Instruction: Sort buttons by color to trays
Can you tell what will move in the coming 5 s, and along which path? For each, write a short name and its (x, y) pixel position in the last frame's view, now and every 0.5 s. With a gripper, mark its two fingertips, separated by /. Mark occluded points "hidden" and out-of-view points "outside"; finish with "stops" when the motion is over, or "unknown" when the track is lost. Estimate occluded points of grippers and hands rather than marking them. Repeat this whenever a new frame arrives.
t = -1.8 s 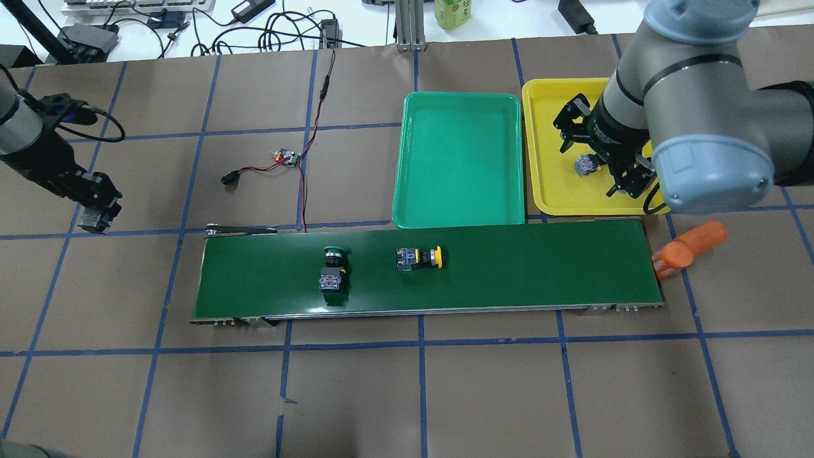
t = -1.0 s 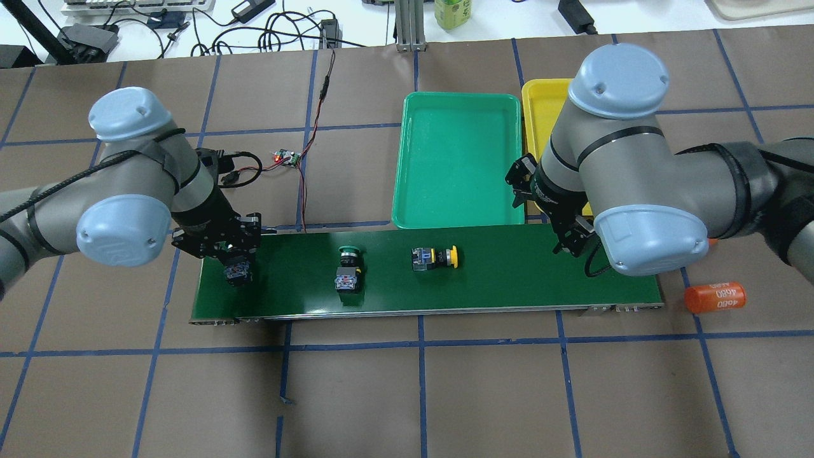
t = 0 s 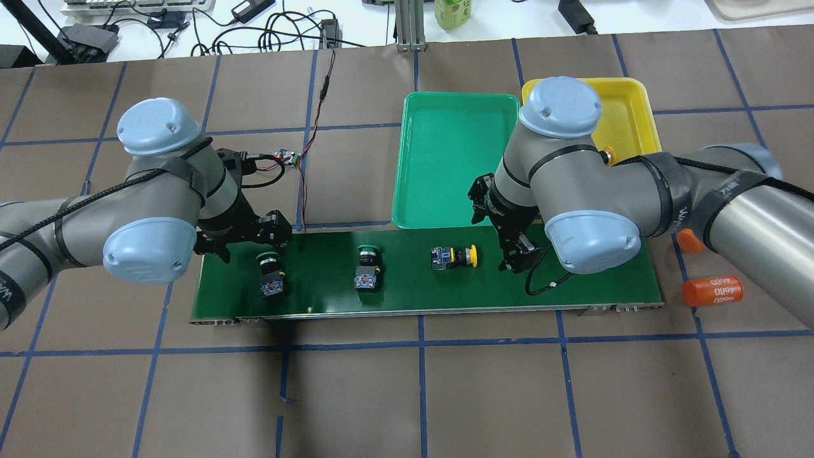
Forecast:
green-capped push button: (271, 275) (282, 279) (292, 280) (300, 280) (308, 280) (317, 278) (326, 276) (336, 274) (346, 273) (356, 273) (366, 272)
green-capped push button: (368, 268) (377, 268) (386, 268) (396, 267) (404, 267) (413, 266) (422, 266) (433, 265) (443, 264) (453, 264) (463, 263)
yellow-capped push button: (454, 257) (464, 257) (473, 257) (482, 251) (499, 210) (545, 169) (572, 143) (570, 142) (571, 142) hidden hidden
robot's left gripper: (232, 258)/(282, 251) (204, 203)/(259, 198) (181, 174)/(242, 172) (172, 175)/(235, 173) (167, 183)/(231, 182) (166, 183)/(231, 182) (160, 176)/(225, 178) (153, 174)/(219, 173) (142, 164)/(211, 162) (151, 165)/(221, 159) (178, 155)/(242, 148)
robot's right gripper: (480, 223)/(504, 266) (469, 236)/(492, 277) (468, 239)/(491, 278) (474, 250)/(484, 265) (492, 203)/(502, 217) (555, 149)/(566, 160) (570, 136)/(581, 146) (564, 125)/(592, 149) (578, 112)/(619, 143) (554, 134)/(611, 162) (499, 176)/(555, 188)

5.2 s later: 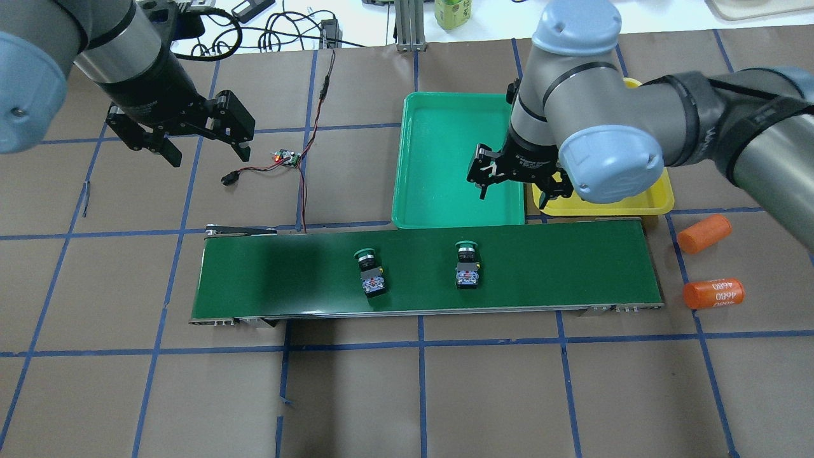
green-capped push button: (370, 272) (381, 272) (390, 271) (400, 271) (410, 271) (421, 270) (432, 270) (443, 270) (455, 269) (466, 269) (478, 268)
green-capped push button: (467, 263) (477, 263) (487, 263) (496, 262) (500, 242) (498, 200) (493, 158) (493, 158) (493, 158) hidden (493, 158)
robot's left gripper: (182, 161)/(245, 156) (181, 159)/(245, 154) (167, 157)/(234, 152) (167, 180)/(233, 176) (170, 181)/(237, 178) (168, 178)/(235, 174) (163, 172)/(232, 169) stops
robot's right gripper: (488, 193)/(541, 203) (471, 221)/(522, 229) (469, 234)/(519, 242) (476, 247)/(513, 253) (488, 236)/(509, 239) (487, 148)/(505, 153) (476, 135)/(516, 144) (497, 159)/(552, 171) (501, 214)/(557, 226) (466, 223)/(518, 230) (458, 256)/(510, 260)

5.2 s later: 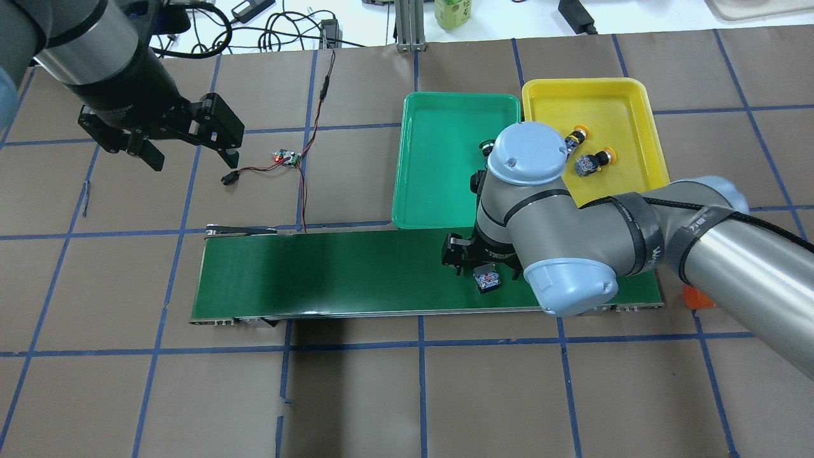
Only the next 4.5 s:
green-capped push button: (483, 268) (491, 262) (496, 222) (469, 156) (450, 149) stops
robot's right gripper: (461, 268)/(512, 273) (479, 273)/(505, 275) (485, 227)/(509, 228) (459, 153)/(480, 155) (445, 140)/(469, 142) (453, 131)/(500, 136) (542, 154)/(603, 159) (572, 181)/(640, 190) (579, 164)/(650, 173) (580, 175)/(652, 184)

